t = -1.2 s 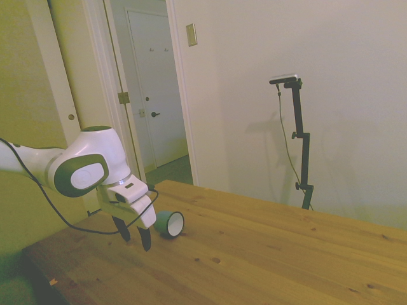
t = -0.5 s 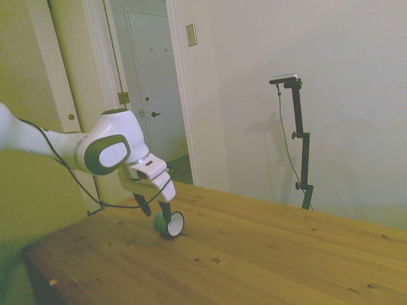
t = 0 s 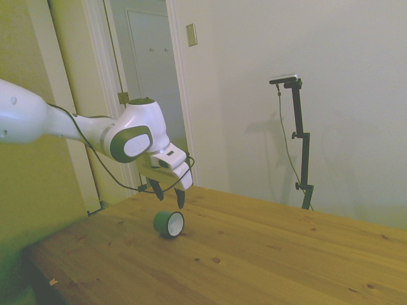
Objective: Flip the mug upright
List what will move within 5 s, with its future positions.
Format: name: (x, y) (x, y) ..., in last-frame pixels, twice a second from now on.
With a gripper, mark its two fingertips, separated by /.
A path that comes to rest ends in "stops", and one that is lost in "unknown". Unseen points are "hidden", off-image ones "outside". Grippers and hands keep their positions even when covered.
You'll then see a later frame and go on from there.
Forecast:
green enamel mug: (169, 224) (169, 224) (169, 224) (169, 224) (169, 224) (168, 224) (167, 222) (166, 220) (173, 216) (186, 208) (214, 229)
gripper: (182, 207)/(164, 198) (188, 217)/(169, 204) (183, 222)/(166, 206) (176, 224)/(162, 207) (169, 223)/(155, 206) (165, 221)/(153, 206) (163, 218)/(156, 210) (160, 213)/(159, 212) (160, 208)/(160, 208) (173, 202)/(173, 202) (202, 223)/(202, 223)

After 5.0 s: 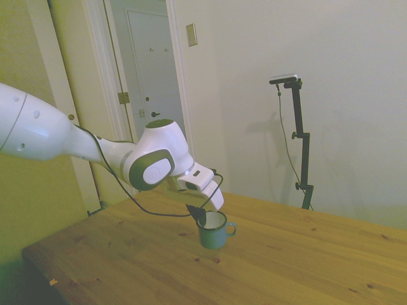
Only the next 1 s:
green enamel mug: (214, 229) (223, 242) (226, 245)
gripper: (202, 223)/(202, 223) (215, 237)/(215, 237) (215, 237)/(215, 237)

